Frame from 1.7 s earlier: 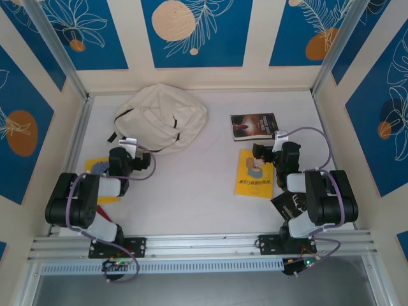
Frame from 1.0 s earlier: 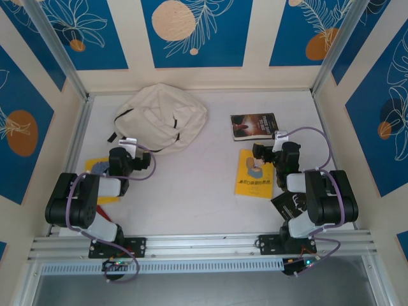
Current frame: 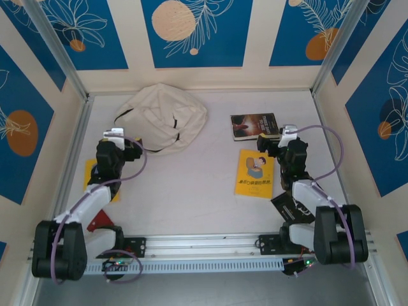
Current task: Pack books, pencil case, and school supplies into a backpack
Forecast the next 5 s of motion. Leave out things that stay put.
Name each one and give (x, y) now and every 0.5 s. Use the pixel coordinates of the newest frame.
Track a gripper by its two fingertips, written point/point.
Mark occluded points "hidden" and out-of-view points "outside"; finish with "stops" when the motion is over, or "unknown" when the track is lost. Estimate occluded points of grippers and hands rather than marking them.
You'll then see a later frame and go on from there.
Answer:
beige fabric backpack: (161, 119) (161, 119) (161, 119) (170, 131) (182, 146) (182, 146) (182, 147) (184, 147) stops
robot's left gripper: (112, 138)/(135, 137) (120, 126)/(142, 121) (151, 129)/(165, 126) (174, 140)/(184, 139) (193, 160)/(202, 161) (182, 150)/(188, 151) (185, 167)/(189, 167) (198, 159)/(204, 159) (194, 139)/(198, 139) stops
robot's right gripper: (269, 133)/(291, 136) (258, 118)/(277, 128) (225, 127)/(241, 136) (222, 131)/(238, 140) (231, 140)/(246, 149) (214, 148)/(222, 152) (212, 136)/(218, 140) (221, 133)/(229, 135) (214, 150)/(221, 149) (219, 145)/(224, 144) (221, 140)/(227, 140)

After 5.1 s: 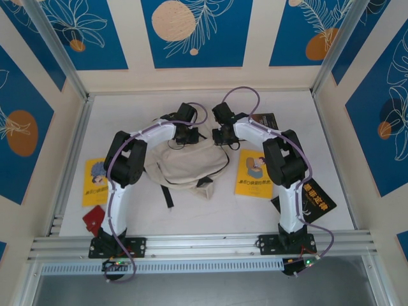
robot's left gripper: (194, 140)/(196, 140) (194, 140)/(196, 140) (195, 140)/(196, 140) (195, 139)/(197, 139) (201, 130)/(204, 130) (208, 131)/(209, 130) (207, 131)/(207, 130) (209, 131)/(212, 130) (226, 148)/(227, 148) (226, 146)/(227, 146) (226, 144)/(227, 144)
robot's right gripper: (223, 138)/(228, 138) (219, 138)/(226, 138) (224, 137)/(226, 137) (221, 135)/(225, 136) (221, 134)/(222, 134) (223, 144)/(223, 144) (228, 157)/(228, 157) (227, 158)/(227, 158) (224, 158)/(225, 158) (216, 167)/(217, 167) (208, 168)/(209, 169)

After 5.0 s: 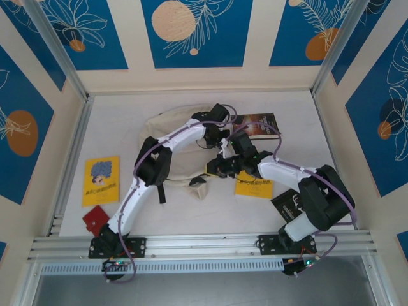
beige fabric backpack: (184, 146) (185, 146) (185, 146) (175, 144) (174, 143) (173, 142) (173, 141) (174, 141) (176, 141) (181, 140) (185, 139)
robot's left gripper: (227, 144)/(227, 144) (208, 123)/(215, 122) (187, 161)/(195, 160) (187, 176)/(195, 175) (186, 167)/(195, 166) (187, 163)/(191, 162) (186, 163)/(186, 163) (179, 170)/(180, 170) (186, 169)/(186, 169) (182, 168)/(182, 168) (177, 170)/(177, 170)
robot's right gripper: (207, 168)/(209, 169) (226, 156)/(235, 162) (223, 154)/(233, 162) (198, 150)/(203, 155) (194, 144)/(198, 148) (194, 143)/(197, 147) (196, 146)/(198, 149) (204, 149)/(205, 151) (198, 149)/(204, 156) (209, 153)/(210, 154) (215, 145)/(221, 151)

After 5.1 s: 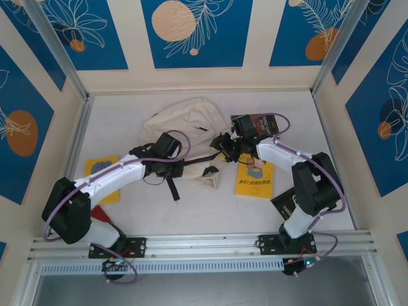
robot's left gripper: (180, 169)/(181, 169) (194, 168)/(194, 168) (194, 168)/(194, 168) (200, 164)/(200, 164) (198, 168)/(198, 168) (190, 169)/(190, 169) (182, 166)/(182, 166) (182, 167)/(182, 167) (185, 168)/(185, 168) (186, 169)/(186, 169) (196, 171)/(196, 171)
robot's right gripper: (214, 145)/(221, 152) (210, 153)/(217, 162) (217, 147)/(219, 149) (221, 132)/(230, 141) (211, 151)/(219, 160) (214, 158)/(217, 161) (216, 157)/(218, 160) (216, 148)/(224, 157) (211, 160)/(215, 166) (208, 152)/(215, 161) (210, 150)/(216, 160)

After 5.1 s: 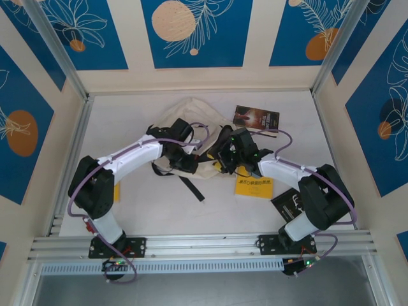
beige fabric backpack: (191, 138) (191, 138) (191, 138) (189, 136) (185, 133) (181, 131) stops
yellow book with cartoon man: (255, 173) (255, 173) (255, 173) (255, 173) (255, 173) (255, 173) (253, 173) (248, 172) (241, 172) (234, 172) (231, 171)
robot's left gripper: (196, 170)/(196, 171) (195, 168)/(195, 168) (187, 166)/(187, 166) (179, 163)/(180, 163) (160, 154)/(160, 154) (142, 145)/(149, 144) (137, 143)/(152, 138) (164, 147)/(179, 143) (208, 161)/(220, 160) (217, 171)/(225, 171) (217, 170)/(224, 171)
robot's right gripper: (212, 152)/(217, 160) (219, 159)/(220, 162) (224, 159)/(224, 160) (222, 157)/(222, 157) (208, 152)/(217, 159) (232, 148)/(244, 156) (245, 160)/(258, 169) (227, 157)/(238, 165) (251, 158)/(263, 165) (248, 169)/(257, 174) (245, 171)/(253, 176)

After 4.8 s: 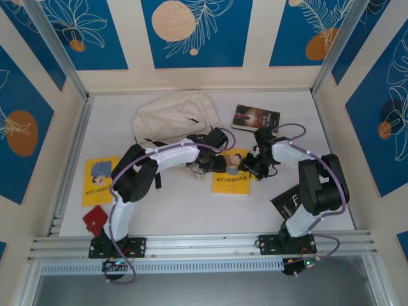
yellow book with cartoon man: (231, 171) (230, 171) (229, 171) (233, 165) (228, 154) (220, 142) (214, 132) (212, 130) (193, 116) (188, 113) (188, 115)
robot's left gripper: (217, 170)/(224, 170) (216, 170)/(222, 170) (216, 169)/(222, 170) (215, 166)/(225, 167) (201, 143)/(220, 142) (201, 141)/(214, 135) (202, 137)/(209, 132) (200, 131)/(200, 131) (181, 118)/(182, 117) (174, 106)/(175, 105) (173, 104)/(174, 103)
robot's right gripper: (245, 171)/(254, 176) (246, 173)/(252, 175) (245, 169)/(249, 171) (248, 165)/(249, 165) (246, 144)/(246, 144) (229, 130)/(229, 130) (227, 125)/(227, 125) (228, 126)/(231, 130) (216, 124)/(223, 139) (197, 114)/(197, 133) (198, 108)/(196, 117)

